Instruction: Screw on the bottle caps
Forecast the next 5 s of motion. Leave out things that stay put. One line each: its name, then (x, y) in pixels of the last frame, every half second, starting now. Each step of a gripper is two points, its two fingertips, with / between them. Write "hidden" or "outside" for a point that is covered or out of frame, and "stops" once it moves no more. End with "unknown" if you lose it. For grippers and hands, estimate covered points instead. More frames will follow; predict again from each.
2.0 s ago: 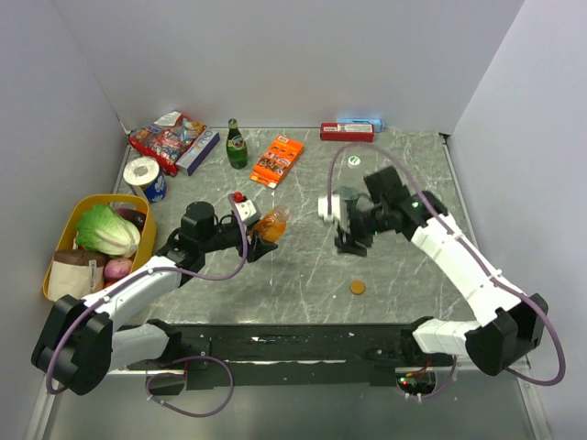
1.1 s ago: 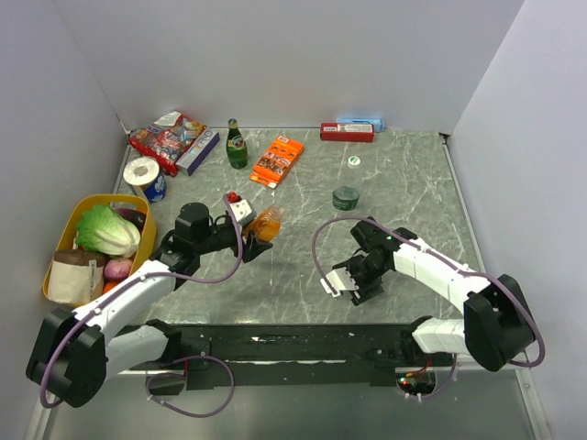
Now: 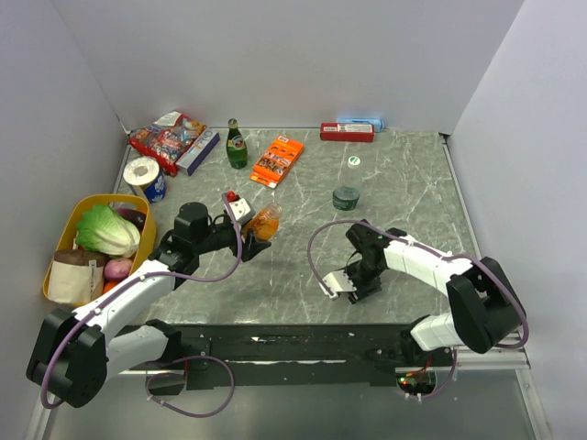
orange juice bottle: (264, 223) (265, 235) (268, 240) (269, 237) (270, 236) (269, 232) (265, 222) (263, 217) (264, 221) (263, 226) (258, 222)
orange bottle cap: hidden hidden hidden hidden hidden hidden hidden hidden hidden (294, 233) (316, 263)
robot's left gripper: (260, 225)/(271, 243) (259, 233)/(268, 252) (263, 232)/(270, 254) (268, 227)/(274, 250) (269, 225)/(275, 248) (266, 223)/(275, 245) (257, 212)/(270, 231) (254, 214)/(270, 230) (259, 221)/(274, 236) (259, 223)/(274, 240) (254, 219)/(269, 236)
robot's right gripper: (361, 295)/(353, 283) (345, 265)/(340, 253) (304, 231)/(298, 216) (295, 238)/(289, 223) (289, 235)/(282, 221) (285, 232)/(279, 218) (274, 216)/(273, 203) (268, 211)/(271, 200) (268, 214)/(272, 203) (270, 218)/(276, 194) (291, 225)/(293, 198)

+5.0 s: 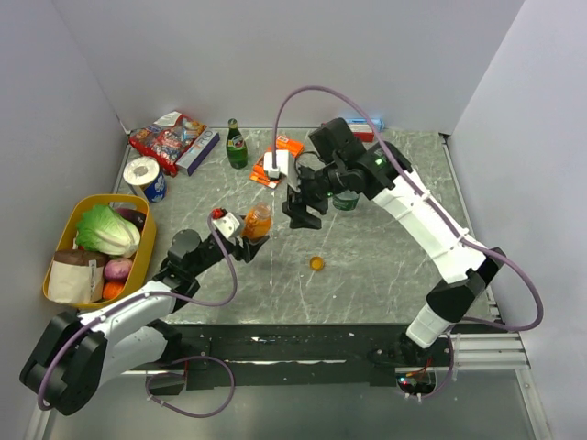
orange juice bottle: (258, 222) (256, 221) (256, 219) (258, 218) (257, 217) (255, 216) (264, 212) (279, 222) (282, 227) stops
robot's left gripper: (254, 219)/(269, 236) (251, 221)/(265, 238) (255, 216)/(269, 234) (256, 216)/(270, 234) (253, 213)/(268, 230) (253, 214)/(268, 230) (242, 217)/(265, 236) (228, 224)/(252, 243) stops
robot's right gripper: (292, 225)/(293, 198) (301, 239)/(303, 214) (263, 209)/(268, 185) (253, 200)/(254, 196) (253, 207)/(255, 189) (253, 204)/(255, 194) (259, 202)/(261, 191) (272, 218)/(274, 208) (271, 219)/(273, 209) (270, 225)/(275, 205) (302, 233)/(304, 217)

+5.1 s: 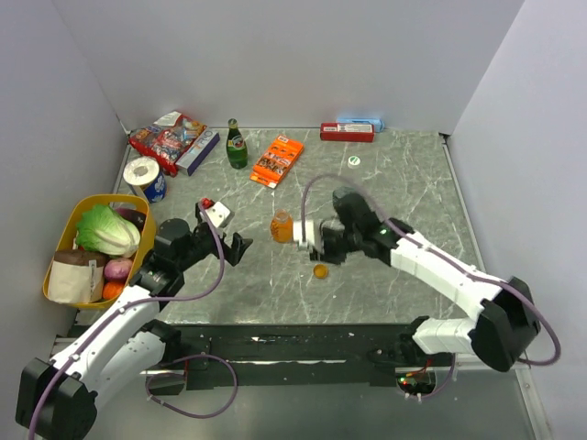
orange bottle cap: (320, 271) hidden hidden (302, 211) (294, 200) (282, 197) (267, 211) hidden hidden hidden (242, 267)
robot's left gripper: (229, 219)/(252, 240) (234, 220)/(254, 243) (235, 221)/(254, 244) (254, 185)/(269, 205) (280, 180)/(288, 194) (286, 189)/(290, 197) (282, 198)/(283, 200) (243, 246)/(245, 249) (244, 248)/(245, 251) (247, 256)/(249, 270) (239, 242)/(250, 273)
robot's right gripper: (314, 259)/(313, 249) (321, 281)/(319, 274) (322, 278)/(322, 278) (308, 226)/(308, 226) (287, 204)/(287, 204) (283, 201)/(283, 201) (289, 214)/(288, 203) (338, 194)/(346, 180) (340, 196)/(349, 184) (340, 197)/(349, 184) (332, 205)/(343, 186)

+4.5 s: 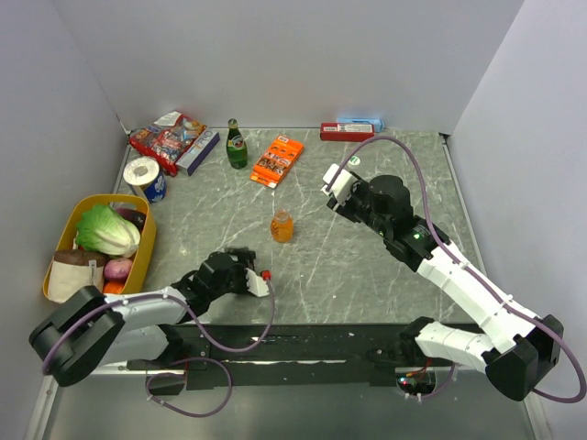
orange bottle cap: hidden (242, 267) (242, 267) (242, 267) hidden hidden hidden hidden hidden (300, 195) (325, 194)
robot's left gripper: (248, 248)/(251, 273) (232, 228)/(248, 258) (173, 164)/(208, 166) (159, 158)/(192, 155) (166, 167)/(197, 165) (167, 173)/(199, 172) (167, 171)/(199, 172) (168, 172)/(200, 172) (164, 170)/(195, 171) (231, 232)/(250, 246) (258, 222)/(278, 238)
robot's right gripper: (340, 197)/(349, 185) (325, 207)/(336, 187) (257, 245)/(250, 218) (249, 272)/(239, 252) (245, 273)/(236, 255) (243, 277)/(235, 260) (245, 273)/(238, 260) (243, 271)/(237, 261) (256, 255)/(251, 244) (318, 193)/(320, 179) (328, 198)/(332, 185)

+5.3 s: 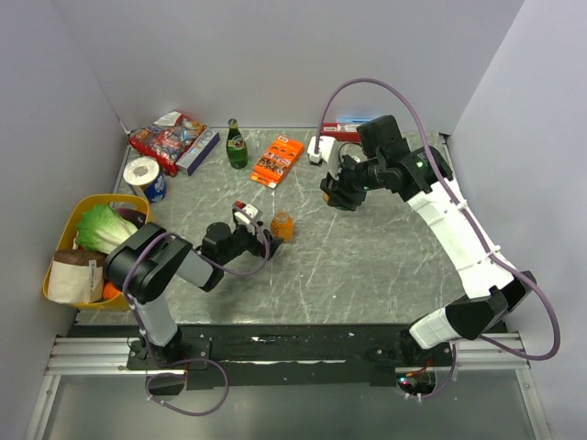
orange juice bottle: (282, 227) (283, 227) (283, 226) (285, 227) (287, 230) (284, 235) (272, 238) stops
orange bottle cap: (327, 196) (329, 200) (330, 202) (329, 201) (327, 201) (320, 204) (302, 212) (290, 217) (283, 219) hidden hidden
robot's left gripper: (264, 223)/(284, 239) (280, 218)/(298, 235) (284, 217)/(302, 234) (279, 225)/(297, 241) (288, 225)/(301, 238) (290, 232)/(297, 251) (271, 233)/(275, 255) (270, 226)/(274, 249) (271, 225)/(275, 248) stops
robot's right gripper: (330, 202)/(333, 189) (332, 210)/(337, 197) (332, 209)/(337, 196) (330, 206)/(335, 194) (329, 206)/(334, 194) (328, 212)/(329, 198) (303, 223)/(300, 208) (290, 222)/(289, 208) (280, 228)/(277, 214) stops

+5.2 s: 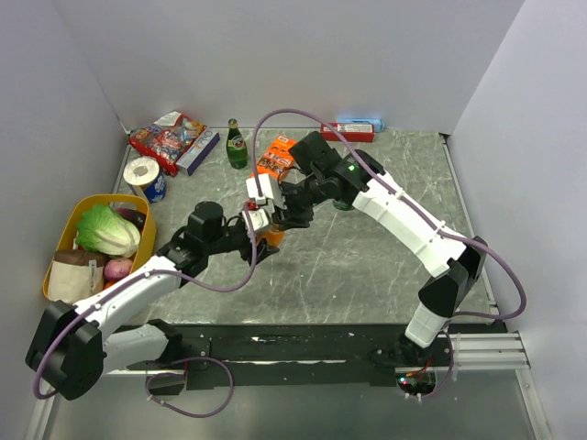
orange juice bottle: (272, 235) (269, 236) (264, 235) (257, 229) (251, 226) (245, 223) stops
orange bottle cap: hidden (287, 226) (334, 217) hidden hidden hidden hidden hidden hidden hidden hidden
robot's left gripper: (270, 227)/(278, 248) (268, 232)/(277, 253) (264, 232)/(275, 251) (257, 229)/(269, 246) (248, 227)/(262, 243) stops
robot's right gripper: (280, 228)/(277, 214) (287, 226)/(285, 217) (292, 228)/(291, 222) (329, 238)/(326, 220) (332, 228)/(320, 212) (342, 222)/(328, 210) (342, 224)/(329, 212) (340, 225)/(328, 214) (337, 225)/(329, 217) (337, 227)/(325, 216) (332, 219)/(321, 208)

